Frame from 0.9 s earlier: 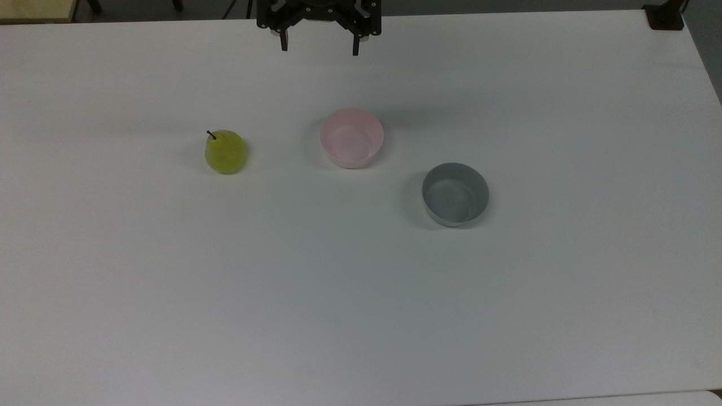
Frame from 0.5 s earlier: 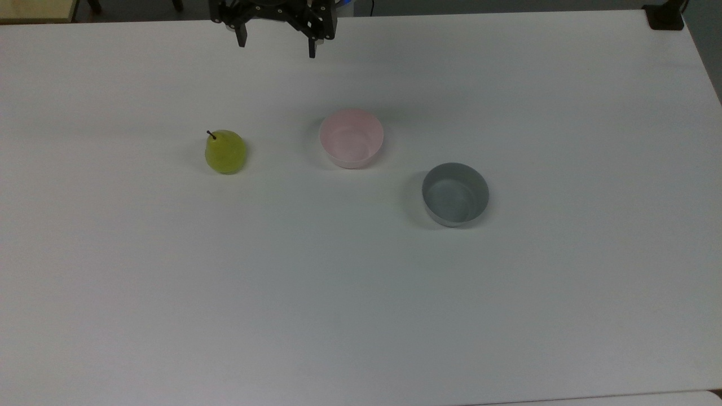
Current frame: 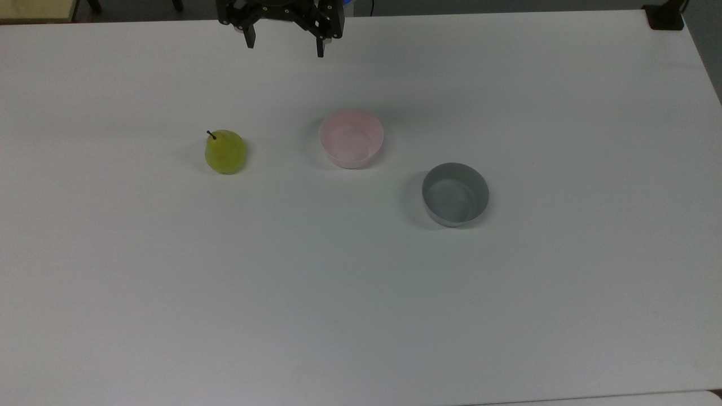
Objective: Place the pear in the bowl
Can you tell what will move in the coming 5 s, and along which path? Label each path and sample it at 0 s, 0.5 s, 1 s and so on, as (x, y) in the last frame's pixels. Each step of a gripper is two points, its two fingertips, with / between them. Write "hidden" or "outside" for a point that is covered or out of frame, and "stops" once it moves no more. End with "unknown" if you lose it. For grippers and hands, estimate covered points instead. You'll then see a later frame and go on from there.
green pear: (226, 152) (226, 152) (226, 152) (226, 152) (226, 152) (226, 152) (226, 152) (225, 152) (223, 153) (213, 138) (213, 118)
gripper: (255, 43)/(317, 53) (256, 45)/(318, 55) (262, 49)/(324, 56) (244, 65)/(305, 69) (196, 85)/(254, 85) (192, 128)/(244, 128) (197, 141)/(246, 139) (199, 144)/(246, 142) (206, 145)/(240, 144) (200, 133)/(235, 132) (186, 106)/(225, 106)

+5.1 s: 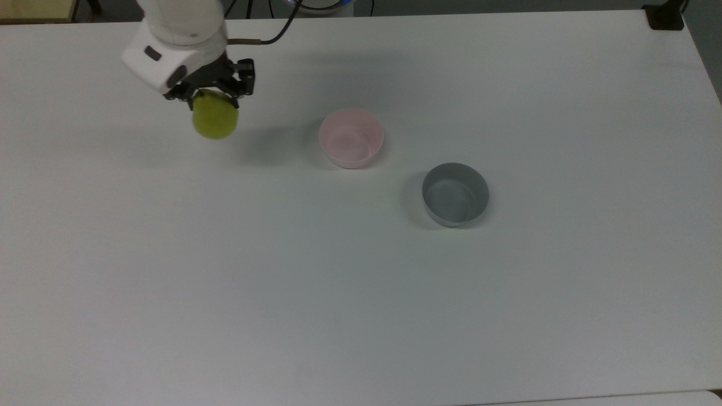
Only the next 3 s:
green pear: (214, 115) (316, 99) (352, 106) (350, 128) stops
gripper: (196, 106)/(234, 105) (303, 91)/(339, 85) (335, 106)/(368, 98) (336, 128)/(367, 121) (324, 130)/(369, 120) (300, 104)/(354, 103) (235, 46)/(294, 56)

